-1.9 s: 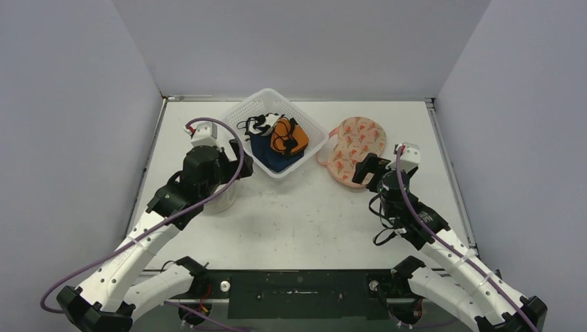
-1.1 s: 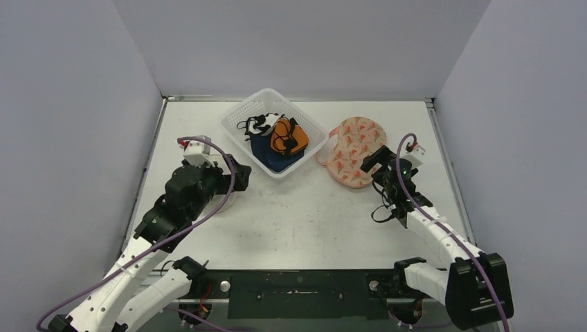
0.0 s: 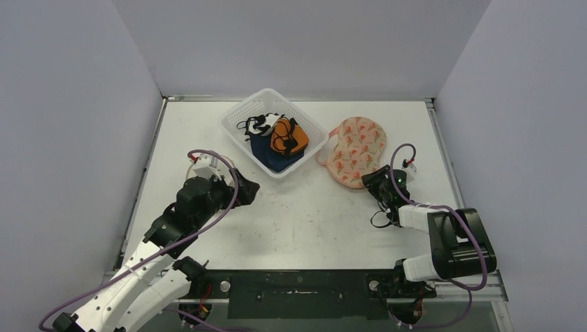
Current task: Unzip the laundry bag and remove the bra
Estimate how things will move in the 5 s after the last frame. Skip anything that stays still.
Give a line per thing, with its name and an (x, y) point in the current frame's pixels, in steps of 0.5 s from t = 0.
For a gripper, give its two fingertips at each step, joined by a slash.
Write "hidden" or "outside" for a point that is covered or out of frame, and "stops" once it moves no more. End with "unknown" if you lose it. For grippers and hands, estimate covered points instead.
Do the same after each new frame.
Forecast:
pink patterned laundry bag: (356, 151) (362, 163) (347, 181) (323, 198) (325, 199) (325, 199) (322, 199) (316, 199) (322, 195) stops
robot's left gripper: (234, 188)/(258, 184) (251, 196)/(276, 194) (257, 193)/(283, 191) (255, 193)/(280, 190) (254, 202)/(278, 199) (259, 207)/(283, 204) (276, 221)/(301, 222) (280, 225)/(305, 225) (276, 228)/(300, 227) (278, 236)/(303, 237) (270, 233)/(295, 232)
robot's right gripper: (364, 177)/(370, 183) (374, 179)/(376, 181) (365, 203)/(368, 204) (339, 217)/(355, 218) (345, 209)/(363, 219) (343, 215)/(359, 230) (337, 210)/(357, 223) (312, 228)/(331, 235) (336, 190)/(358, 200) (338, 205)/(352, 211) (298, 225)/(322, 227)

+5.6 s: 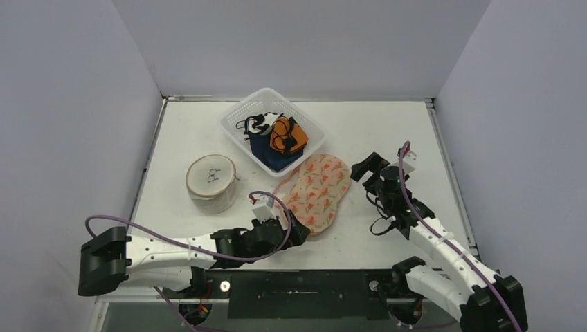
pink patterned laundry bag: (317, 194) (316, 194) (315, 195) (312, 195) (311, 193) (309, 194) (304, 200) (295, 207) (290, 210) (292, 209) (298, 210)
robot's left gripper: (286, 234)/(309, 229) (295, 228)/(310, 220) (284, 221)/(287, 220) (273, 218)/(279, 217) (266, 210)/(271, 209) (260, 223)/(285, 221) (285, 240)/(308, 240) (287, 241)/(311, 237) (274, 244)/(297, 238) (262, 238)/(284, 230) (269, 228)/(293, 224)
robot's right gripper: (352, 167)/(374, 180) (347, 165)/(367, 177) (338, 167)/(357, 178) (339, 193)/(352, 200) (345, 187)/(364, 197) (344, 173)/(363, 185) (347, 197)/(351, 200) (320, 226)/(329, 231) (321, 211)/(344, 216) (322, 198)/(342, 203) (326, 211)/(334, 212)

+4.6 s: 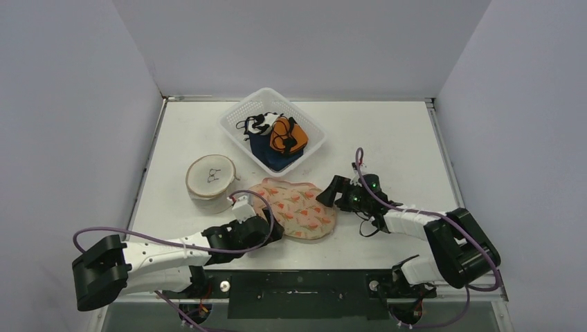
pink patterned laundry bag: (293, 209) (299, 210) (303, 211) (298, 215) (294, 218) (297, 218) (303, 216) (303, 214) (300, 212) (298, 213) (293, 208)
robot's left gripper: (260, 236)/(282, 228) (274, 225)/(297, 222) (280, 224)/(304, 219) (268, 231)/(290, 222) (258, 228)/(281, 221) (268, 226)/(290, 222) (277, 231)/(299, 226) (287, 240)/(304, 230) (288, 240)/(299, 230) (291, 233)/(294, 231) (288, 230)/(289, 229)
robot's right gripper: (317, 198)/(335, 201) (331, 215)/(337, 216) (334, 221)/(336, 222) (313, 232)/(330, 237) (324, 217)/(345, 222) (321, 225)/(326, 225) (332, 229)/(334, 229) (328, 224)/(329, 226) (327, 218)/(328, 220) (326, 220)/(327, 221) (327, 215)/(343, 220)

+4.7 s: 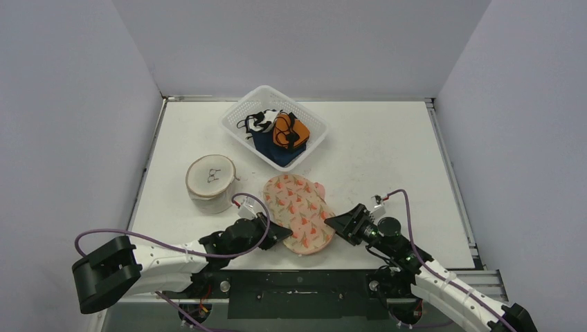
pink patterned laundry bag: (298, 213) (289, 205) (281, 196) (271, 189) (266, 185) (270, 182) (274, 180) stops
robot's left gripper: (290, 232)/(291, 231) (291, 224)/(293, 224) (283, 213)/(286, 213) (269, 187)/(272, 186) (268, 190)/(270, 189) (278, 184)/(281, 183) stops
robot's right gripper: (325, 221)/(331, 228) (329, 210)/(350, 209) (337, 198)/(359, 199) (322, 207)/(340, 199) (313, 213)/(328, 200) (302, 222)/(316, 207) (306, 216)/(321, 206) (302, 215)/(313, 207) (300, 210)/(308, 205) (300, 205)/(304, 203) (300, 205)/(307, 201)

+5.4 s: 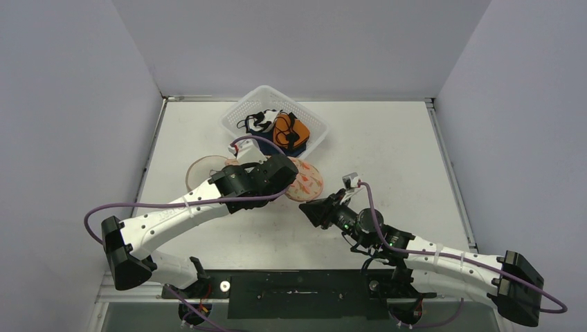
pink patterned laundry bag: (278, 178) (279, 178) (303, 174) (333, 168) (333, 187) (332, 190) (331, 193) (329, 193) stops
robot's left gripper: (281, 184)/(284, 182) (282, 184)/(284, 182) (290, 185)/(292, 184) (320, 177)/(322, 177) (320, 196)/(322, 197) (297, 205)/(320, 211) (284, 231)/(306, 227) (299, 231)/(315, 219) (304, 231)/(309, 226) (300, 228)/(302, 227) (300, 226)/(302, 226)
robot's right gripper: (300, 204)/(305, 202) (303, 204)/(305, 203) (321, 206)/(323, 205) (332, 210)/(334, 210) (332, 225)/(334, 224) (328, 235)/(330, 234) (319, 236)/(321, 235) (314, 240)/(316, 239) (309, 240)/(311, 239) (313, 240)/(315, 240) (327, 239)/(329, 238)

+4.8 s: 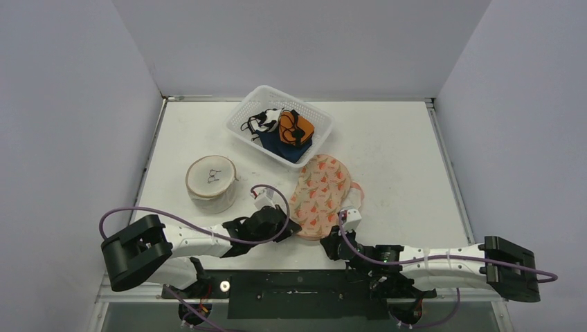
pink patterned laundry bag: (321, 196) (333, 197) (347, 202) (344, 204) (341, 204) (338, 205) (335, 206) (329, 205) (329, 207) (326, 209) (319, 215)
robot's left gripper: (299, 227)/(300, 227) (303, 220)/(305, 220) (300, 212)/(315, 212) (288, 236)/(310, 233) (293, 232)/(311, 224) (296, 229)/(304, 223) (298, 226)/(299, 225) (291, 222)/(293, 221) (284, 220)/(293, 217) (281, 240)/(301, 232) (283, 240)/(299, 230)
robot's right gripper: (322, 240)/(324, 239) (326, 239)/(329, 239) (320, 241)/(323, 240) (310, 240)/(313, 239) (305, 238)/(308, 237) (304, 240)/(306, 239) (312, 239)/(314, 238) (325, 238)/(328, 237) (324, 237)/(326, 237) (316, 240)/(318, 240) (300, 243)/(302, 242)

